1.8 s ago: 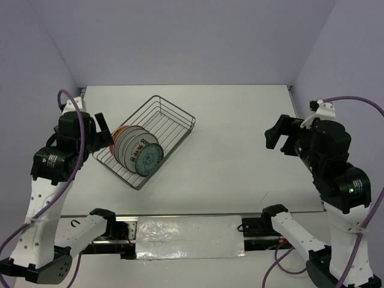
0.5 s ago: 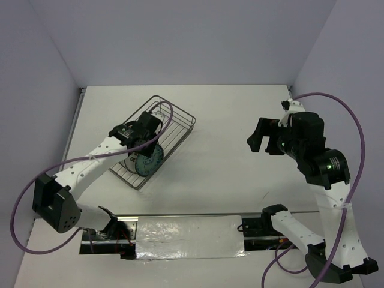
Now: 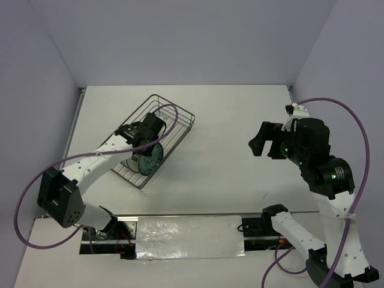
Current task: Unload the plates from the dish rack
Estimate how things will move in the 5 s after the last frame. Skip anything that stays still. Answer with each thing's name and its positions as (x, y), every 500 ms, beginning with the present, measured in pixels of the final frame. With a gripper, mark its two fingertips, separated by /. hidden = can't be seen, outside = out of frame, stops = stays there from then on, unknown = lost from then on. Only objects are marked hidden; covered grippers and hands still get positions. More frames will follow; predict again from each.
teal patterned plate: (151, 159) (153, 129) (185, 127) (211, 124) (225, 128) (229, 132) stops
white plate with red characters: (142, 152) (143, 151) (143, 151) (143, 151) (143, 151) (143, 151) (143, 151) (144, 149) (156, 130) (180, 110) (200, 126)
robot's left gripper: (142, 149)/(144, 150) (140, 127)/(141, 128) (173, 120)/(174, 120) (173, 124)/(191, 124) (137, 123)/(160, 128) (128, 132)/(148, 139) (128, 134)/(142, 139) (136, 141)/(138, 142) (138, 124)/(140, 125) (170, 107)/(171, 108) (162, 108)/(181, 106)
robot's right gripper: (250, 142)/(272, 142) (243, 141)/(264, 142) (212, 124)/(227, 124) (216, 120)/(216, 120) (243, 136)/(244, 136) (242, 125)/(256, 136) (233, 119)/(251, 127) (230, 133)/(250, 139) (227, 133)/(246, 139) (204, 120)/(216, 118) (208, 119)/(208, 119)

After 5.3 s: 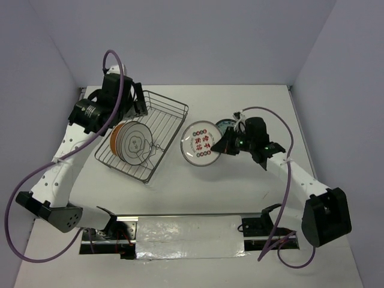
white plate with red characters: (202, 143) (203, 167) (203, 172) (203, 172) (203, 172) (203, 172) (203, 172) (202, 172) (202, 173) (202, 173) hidden
white plate with thin dark rings: (137, 144) (137, 144) (137, 144) (137, 143) (141, 136) (157, 112) (192, 121) (203, 146) (208, 174) (207, 174) (203, 173)
robot's left gripper: (119, 112)/(143, 108) (114, 134)/(136, 134) (116, 133)/(132, 134) (123, 136)/(130, 137) (125, 132)/(127, 132) (142, 110)/(143, 110) (173, 122)/(176, 121) (116, 117)/(139, 114) (105, 132)/(128, 132) (107, 137)/(129, 139) (108, 135)/(130, 138)
robot's right gripper: (212, 148)/(212, 148) (210, 172)/(215, 174) (220, 165)/(238, 169) (223, 165)/(241, 168) (223, 163)/(241, 166) (209, 140)/(224, 142) (204, 121)/(205, 121) (215, 154)/(215, 154) (212, 172)/(227, 174) (211, 173)/(228, 174) (208, 168)/(225, 170)

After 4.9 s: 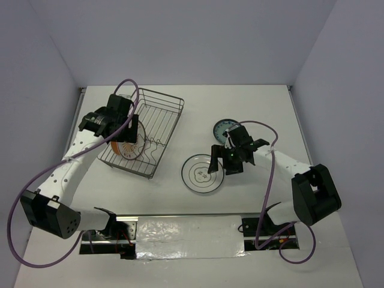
white plate with orange sunburst: (131, 139) (131, 139) (131, 139) (131, 137) (137, 109) (177, 120) (191, 132) (203, 167) (207, 172) (202, 173) (200, 173)
robot's left gripper: (108, 136)/(130, 138) (110, 133)/(126, 135) (119, 132)/(126, 133) (120, 131)/(121, 131) (119, 106)/(120, 106) (156, 115)/(157, 115) (146, 117)/(161, 114) (112, 125)/(134, 123) (110, 132)/(133, 132) stops
robot's right gripper: (209, 172)/(225, 173) (211, 161)/(229, 162) (215, 161)/(233, 160) (216, 164)/(234, 163) (206, 150)/(223, 150) (196, 118)/(208, 116) (204, 119)/(204, 119) (215, 158)/(215, 158) (212, 168)/(226, 169) (207, 170)/(222, 171) (213, 164)/(229, 164)

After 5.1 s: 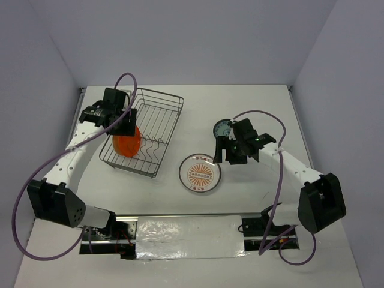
orange plate: (129, 140) (128, 139) (128, 139) (128, 139) (127, 126) (154, 106) (189, 114) (227, 116) (230, 130) stops
robot's left gripper: (115, 132)/(132, 133) (119, 130)/(131, 132) (117, 128)/(130, 129) (120, 130)/(126, 131) (119, 125)/(120, 125) (143, 102)/(144, 101) (164, 115)/(164, 114) (122, 118)/(142, 113) (107, 128)/(130, 126) (104, 132)/(127, 131) (112, 131)/(125, 131)
robot's right gripper: (214, 162)/(230, 163) (216, 159)/(233, 159) (215, 161)/(231, 160) (214, 161)/(230, 161) (213, 162)/(229, 162) (197, 130)/(210, 128) (193, 111)/(193, 111) (239, 116)/(240, 116) (238, 130)/(242, 133) (232, 125)/(247, 132) (221, 125)/(237, 129)

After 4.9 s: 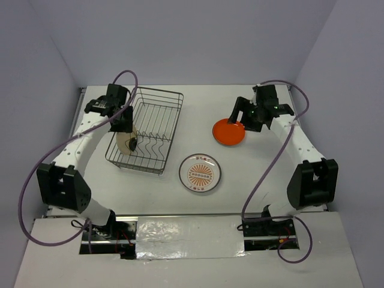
cream plate with dark patch: (127, 138) (127, 138) (126, 137) (145, 125) (165, 113) (192, 107) (226, 115) (233, 131) (228, 131) stops
robot's left gripper: (109, 131)/(126, 131) (116, 130)/(120, 130) (115, 133)/(116, 133) (105, 110)/(107, 110) (143, 106)/(144, 106) (157, 111)/(161, 108) (127, 114)/(146, 108) (121, 127)/(142, 123) (114, 128)/(136, 124) (91, 132)/(115, 126) (87, 150)/(110, 141)
robot's right gripper: (228, 123)/(244, 128) (218, 130)/(234, 133) (219, 130)/(235, 133) (217, 130)/(233, 133) (198, 107)/(208, 108) (187, 109)/(187, 109) (238, 125)/(239, 125) (236, 129)/(246, 136) (234, 131)/(252, 137) (265, 121)/(290, 124) (270, 141)/(296, 144)

